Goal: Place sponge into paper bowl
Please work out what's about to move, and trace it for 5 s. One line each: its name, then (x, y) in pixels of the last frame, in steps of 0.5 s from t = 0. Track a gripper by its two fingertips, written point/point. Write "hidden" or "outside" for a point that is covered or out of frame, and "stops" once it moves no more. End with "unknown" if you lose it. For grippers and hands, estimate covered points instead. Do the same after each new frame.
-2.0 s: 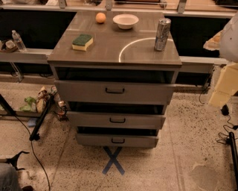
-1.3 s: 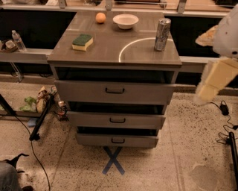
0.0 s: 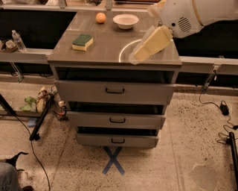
robot gripper: (132, 62)/(149, 9) (117, 67)/(138, 23) (102, 72)/(127, 36) (94, 65)/(123, 32) (86, 59)/(118, 29) (81, 59)/(114, 31) (76, 57)/(108, 35) (72, 55)/(101, 37) (69, 52)/(95, 37) (68, 49)/(91, 37) (70, 47)/(86, 40)

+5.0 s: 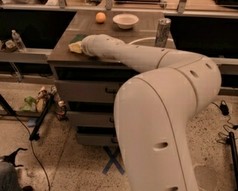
green and yellow sponge: (80, 42) (80, 40) (87, 33) (97, 29) (104, 24) (110, 17) (116, 10) (122, 7) (124, 6) (126, 5) (129, 6)
robot gripper: (70, 47)/(86, 40) (71, 45)/(86, 38) (79, 38)/(94, 32) (89, 35)/(104, 28) (95, 30)/(111, 23) (101, 23)/(117, 16) (106, 17)/(123, 9) (113, 11)/(130, 6) (114, 9)/(132, 5) (116, 9)/(135, 5) (119, 9)/(139, 5)

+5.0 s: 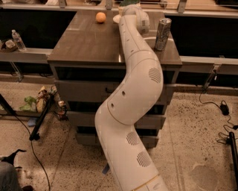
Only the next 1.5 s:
green and yellow sponge: (129, 6) (127, 14) (125, 18) (125, 18)
robot gripper: (119, 9)/(139, 5) (116, 9)/(143, 5) (111, 12)/(147, 4) (113, 8)/(149, 1)

